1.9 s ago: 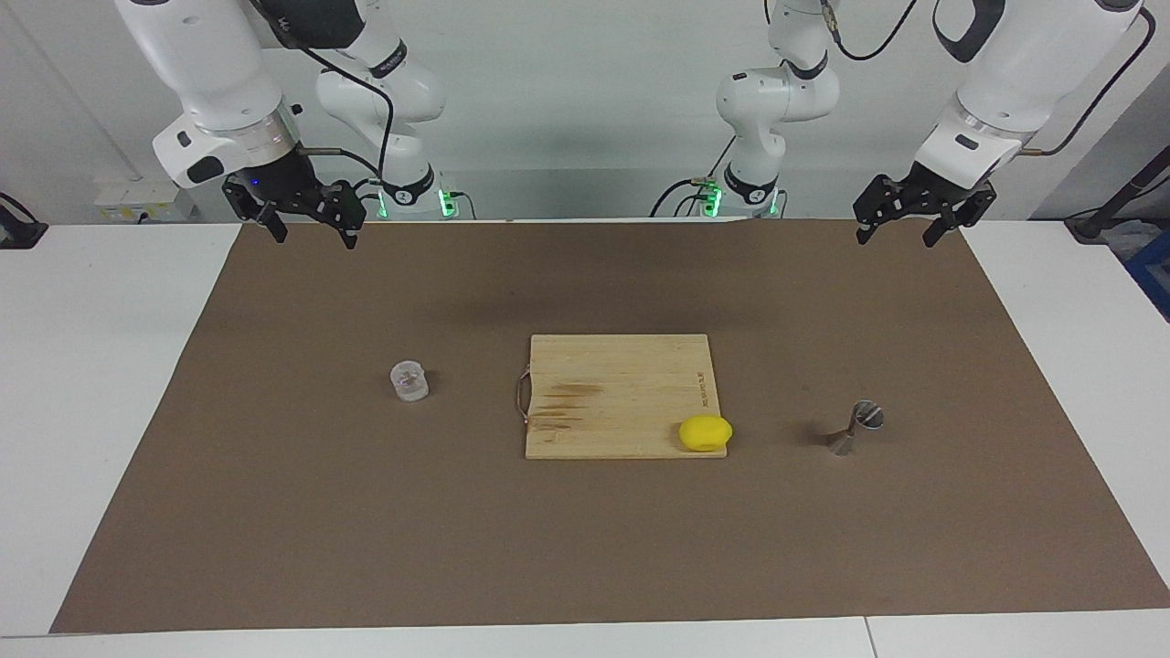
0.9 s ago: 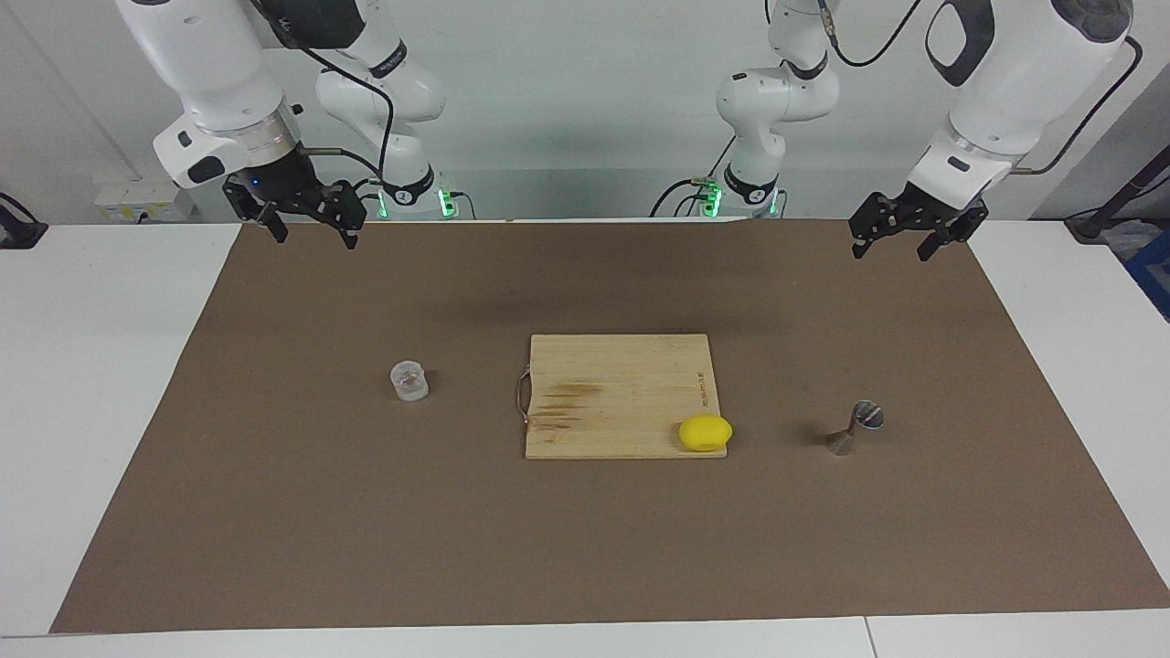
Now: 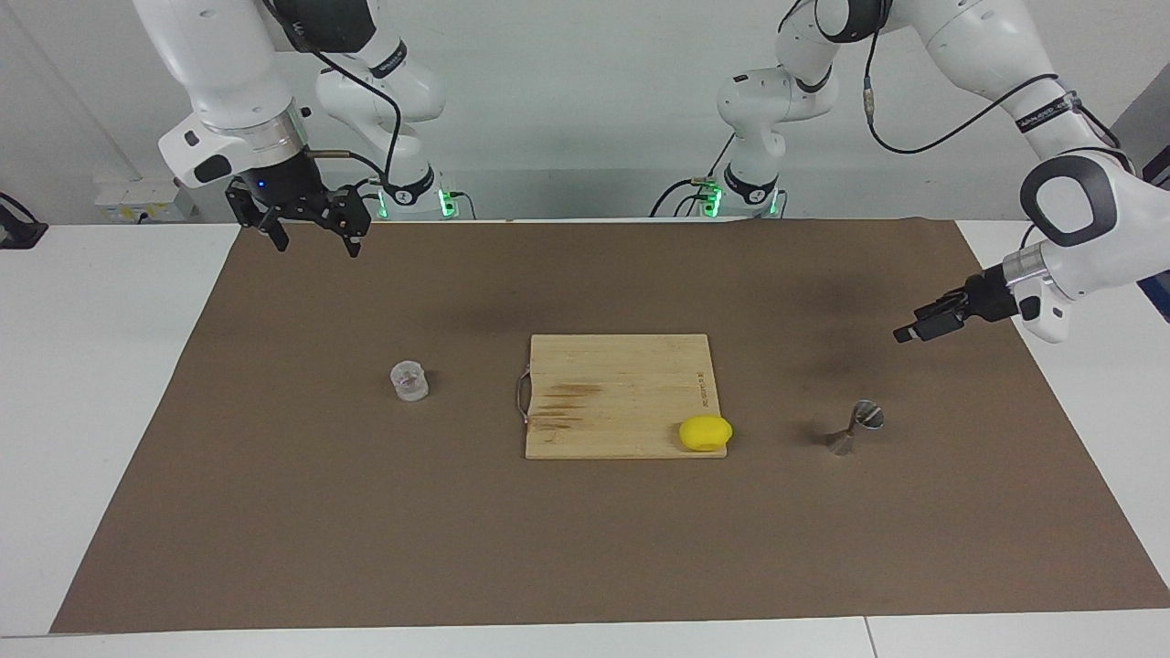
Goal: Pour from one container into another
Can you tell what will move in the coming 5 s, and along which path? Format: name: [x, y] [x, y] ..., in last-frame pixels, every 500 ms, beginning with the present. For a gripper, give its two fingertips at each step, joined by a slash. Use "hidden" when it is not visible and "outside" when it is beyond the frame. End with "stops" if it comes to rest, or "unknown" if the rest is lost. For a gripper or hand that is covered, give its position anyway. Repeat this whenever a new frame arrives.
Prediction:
metal jigger: [856, 428] [856, 428] [856, 428] [856, 428] [856, 428] [856, 428] [856, 428] [856, 428] [855, 429] [851, 434] [803, 430]
robot's left gripper: [897, 336]/[918, 317] [914, 359]/[895, 324] [932, 393]/[890, 352] [913, 408]/[869, 367] [903, 424]/[857, 383] [899, 431]/[853, 391] [891, 436]/[846, 396] [888, 436]/[848, 401] [879, 432]/[854, 411] [872, 436]/[846, 412] [765, 413]/[745, 386]

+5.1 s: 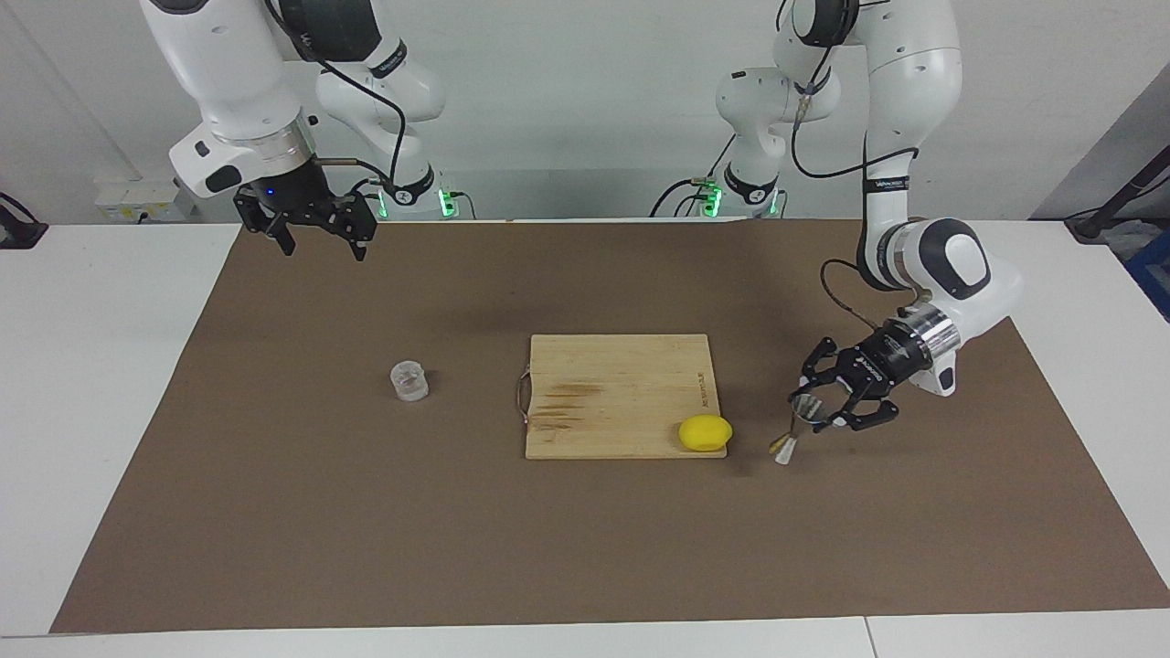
metal jigger: [795, 430] [645, 401] [586, 392] [568, 388] [558, 386] stops
robot's left gripper: [743, 407]/[725, 380] [649, 396]/[635, 369] [592, 392]/[577, 367] [570, 391]/[556, 367] [552, 381]/[539, 357] [554, 384]/[541, 360] [556, 388]/[543, 364] [567, 392]/[542, 347] [591, 372]/[570, 328] [693, 374]/[677, 335] [817, 366]/[796, 334]
robot's right gripper: [293, 250]/[359, 255] [293, 250]/[359, 255] [287, 251]/[349, 264] [301, 278]/[349, 305] [324, 316]/[342, 359] [347, 339]/[350, 386] [358, 343]/[353, 390] [373, 352]/[366, 397] [386, 364]/[381, 408] [400, 364]/[393, 408] [410, 364]/[401, 407]

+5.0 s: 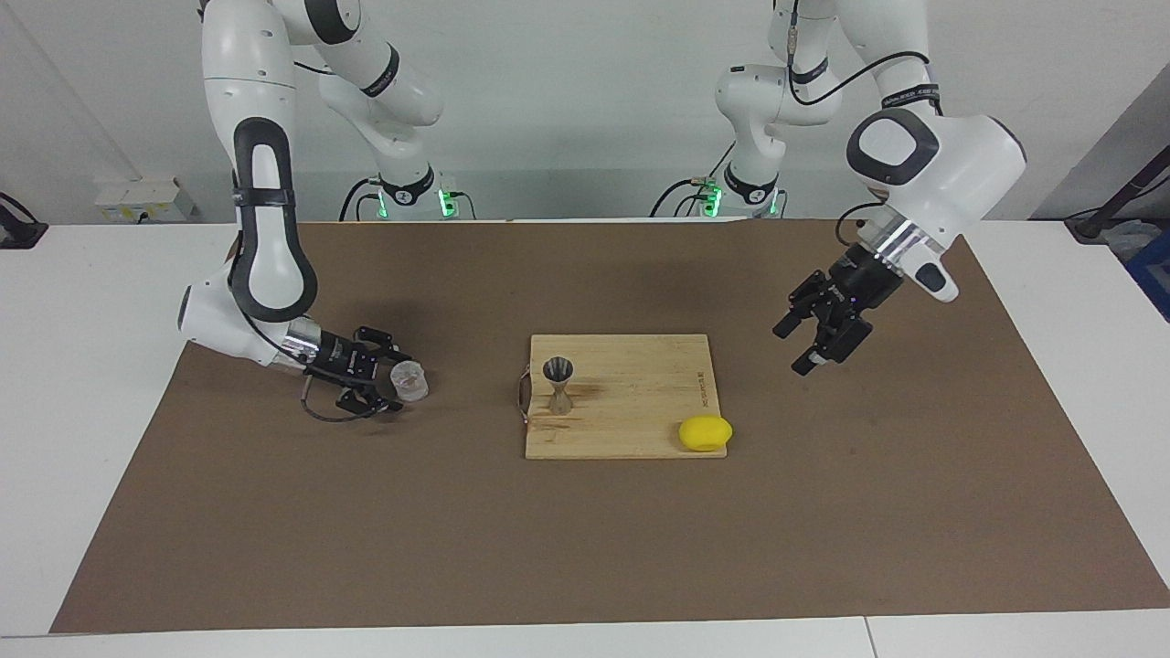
small clear cup: [409, 380] [409, 380] [409, 380] [423, 379] [437, 378] [455, 376] [475, 375] [505, 377] [518, 376] [525, 371] [526, 370]
robot's left gripper: [818, 366]/[797, 334] [887, 347]/[878, 316] [886, 321]/[914, 302] [876, 279]/[928, 274] [870, 255]/[928, 252] stops
robot's right gripper: [410, 364]/[401, 407] [415, 364]/[406, 404] [423, 367]/[414, 403] [422, 375]/[417, 398] [421, 371]/[415, 394] [469, 373]/[462, 398] [497, 377]/[490, 402] [509, 378]/[505, 403] [519, 379]/[517, 404] [529, 373]/[529, 397] [529, 368]/[532, 392]

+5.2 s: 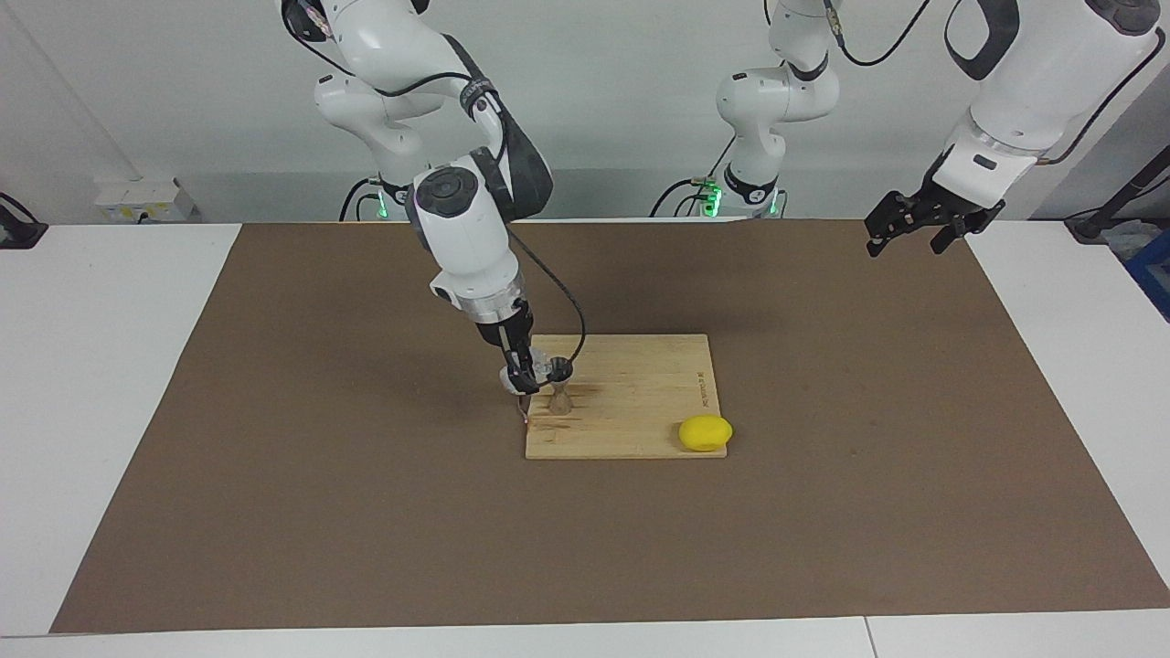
small clear cup: [525, 371] [525, 371] [524, 371] [523, 370] [525, 367] [521, 367] [520, 367] [517, 367] [497, 372] [442, 382] [379, 381]
robot's right gripper: [528, 367]/[532, 390] [529, 367]/[535, 389] [529, 365]/[537, 387] [528, 363]/[537, 385] [526, 362]/[536, 383] [525, 361]/[534, 383] [526, 361]/[533, 383] [524, 362]/[527, 386] [501, 373]/[501, 399] [441, 384]/[437, 410] [383, 375]/[378, 399]

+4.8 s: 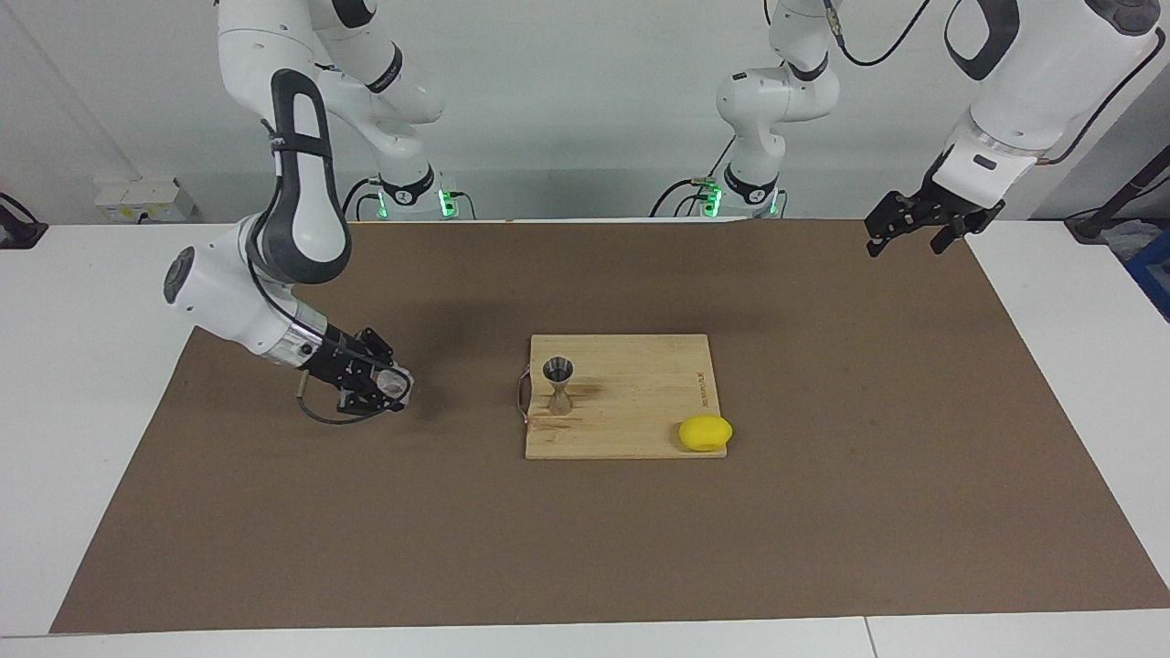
small clear cup: [393, 384] [358, 376] stops
robot's right gripper: [406, 382]/[401, 407] [359, 366]/[355, 389] [368, 366]/[364, 389] [362, 353]/[354, 396] [326, 344]/[321, 383] [322, 324]/[337, 359] [358, 313]/[391, 341] [388, 317]/[435, 333] [329, 311]/[386, 319] [284, 276]/[344, 287] [271, 258]/[331, 270]

